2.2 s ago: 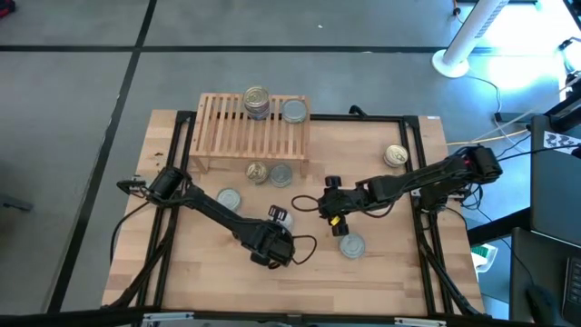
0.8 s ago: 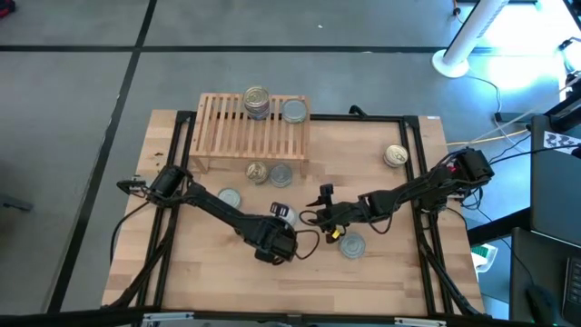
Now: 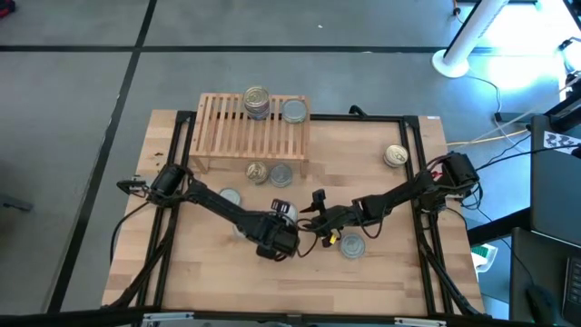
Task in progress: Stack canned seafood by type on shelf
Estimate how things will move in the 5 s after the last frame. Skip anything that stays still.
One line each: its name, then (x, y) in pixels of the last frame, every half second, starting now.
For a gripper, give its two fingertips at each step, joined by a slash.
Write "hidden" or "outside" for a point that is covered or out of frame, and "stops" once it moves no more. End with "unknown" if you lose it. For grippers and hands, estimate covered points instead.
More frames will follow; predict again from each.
short silver seafood can: (287, 213) (289, 213) (291, 211) (295, 211) (296, 210) (297, 210) (299, 209) stops
robot's left gripper: (281, 225)/(281, 225) (286, 224)/(286, 224) (289, 221)/(289, 221) (292, 220)/(292, 220) (295, 218)/(295, 218) (296, 219)/(296, 219) (298, 219)/(298, 219) (300, 217)/(300, 217) stops

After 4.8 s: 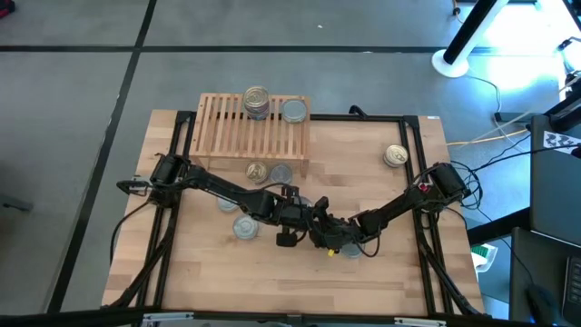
short silver seafood can: (301, 209) (301, 209) (301, 210) (300, 210) (299, 204) (303, 171) (306, 133) (301, 115) (297, 110) stops
robot's left gripper: (300, 215)/(300, 215) (300, 214)/(300, 214) (302, 215)/(302, 215) (301, 215)/(301, 216) (286, 203)/(286, 208) (263, 181)/(263, 182) (277, 148)/(277, 148) (295, 127)/(295, 127) (300, 124)/(300, 124) (297, 117)/(297, 117) (305, 117)/(305, 117)
robot's right gripper: (305, 222)/(303, 212) (305, 221)/(303, 211) (304, 218)/(303, 209) (302, 217)/(301, 210) (301, 215)/(300, 208) (307, 192)/(307, 185) (306, 141)/(306, 135) (306, 125)/(306, 119) (298, 117)/(298, 110) stops

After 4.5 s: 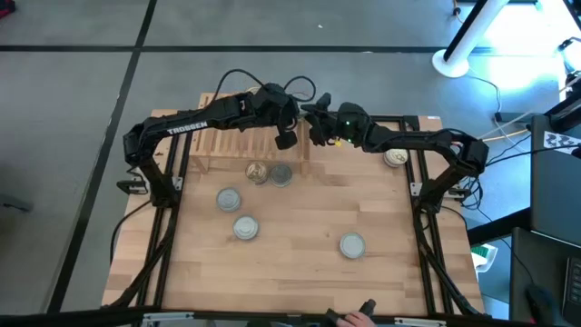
short silver seafood can: (294, 109) (295, 109) (296, 109) (297, 109) (297, 109) (297, 109) (309, 115) (338, 132) (357, 141) (362, 143) (362, 143)
robot's left gripper: (297, 117)/(297, 117) (305, 117)/(305, 117) (304, 116)/(304, 116) (304, 117)/(304, 117) (304, 118)/(304, 118) (303, 116)/(303, 116) (301, 115)/(301, 115) (300, 117)/(300, 117) (302, 123)/(302, 123) (300, 133)/(300, 133) (290, 154)/(290, 154)
robot's right gripper: (302, 114)/(301, 107) (301, 117)/(300, 111) (300, 118)/(299, 111) (300, 119)/(299, 112) (300, 118)/(299, 111) (300, 121)/(298, 111) (299, 119)/(298, 109) (321, 101)/(325, 88) (347, 89)/(355, 75) (360, 92)/(368, 80) (363, 103)/(371, 91)

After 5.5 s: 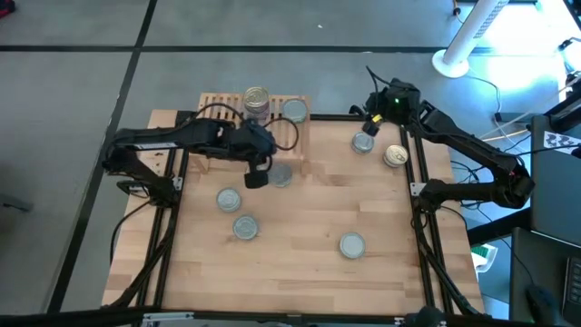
short silver seafood can: (362, 143) (362, 143) (362, 143) (362, 143) (362, 143) (362, 143) (362, 143) (349, 157) (336, 174) (325, 194) (324, 203)
robot's left gripper: (270, 156)/(270, 156) (250, 183)/(250, 183) (250, 205)/(250, 205) (265, 210)/(265, 210) (268, 210)/(268, 210) (269, 210)/(269, 210) (273, 211)/(273, 211) (275, 211)/(275, 211) (288, 214)/(288, 214) (304, 219)/(303, 221) (314, 221)/(310, 229)
robot's right gripper: (364, 106)/(371, 94) (354, 120)/(359, 108) (351, 124)/(355, 111) (358, 133)/(363, 122) (359, 133)/(365, 123) (364, 133)/(371, 126) (364, 138)/(371, 132) (356, 153)/(361, 148) (337, 175)/(341, 168) (328, 196)/(331, 188) (327, 205)/(329, 196)

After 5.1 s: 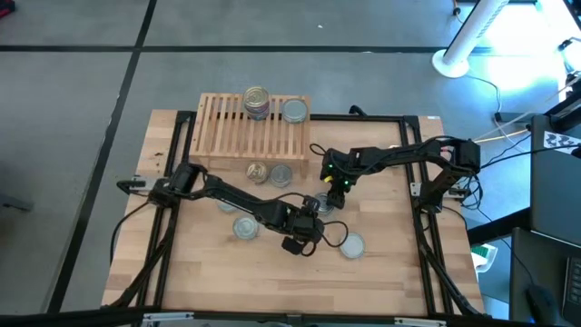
short silver seafood can: (323, 204) (323, 204) (323, 204) (323, 204) (324, 203) (324, 203) (325, 202) (326, 202) (325, 204) (318, 212) (314, 218)
robot's left gripper: (315, 220)/(311, 229) (317, 214)/(313, 223) (321, 208)/(318, 216) (320, 210)/(316, 218) (325, 203)/(322, 211) (326, 203)/(323, 210) (326, 202)/(324, 208) (327, 201)/(325, 206) (328, 193)/(326, 198) (319, 200)/(318, 205) (308, 230)/(307, 233)

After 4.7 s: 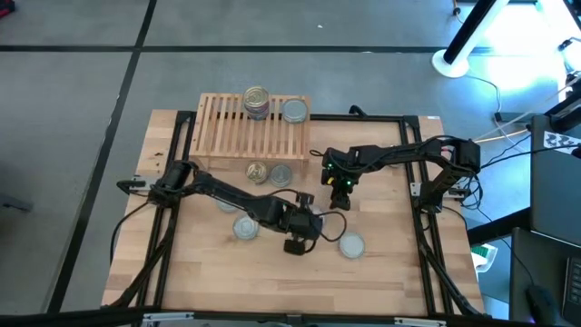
short silver seafood can: (313, 217) (314, 218) (314, 219) (314, 219) (314, 219) (314, 220) (313, 222) (311, 228) (308, 233) (305, 237) (301, 232)
robot's left gripper: (312, 222)/(311, 227) (304, 232)/(303, 233) (305, 233)/(305, 233) (305, 233)/(305, 233) (307, 229)/(307, 229) (303, 230)/(303, 230) (302, 233)/(302, 233) (302, 235)/(302, 236) (300, 238)/(300, 239) (297, 242)/(297, 242) (295, 236)/(295, 236)
robot's right gripper: (331, 210)/(331, 201) (324, 208)/(325, 200) (321, 219)/(321, 209) (319, 222)/(319, 212) (320, 218)/(321, 208) (320, 219)/(321, 210) (320, 220)/(320, 211) (317, 232)/(318, 222) (315, 237)/(315, 229) (314, 241)/(313, 234) (313, 244)/(312, 237)

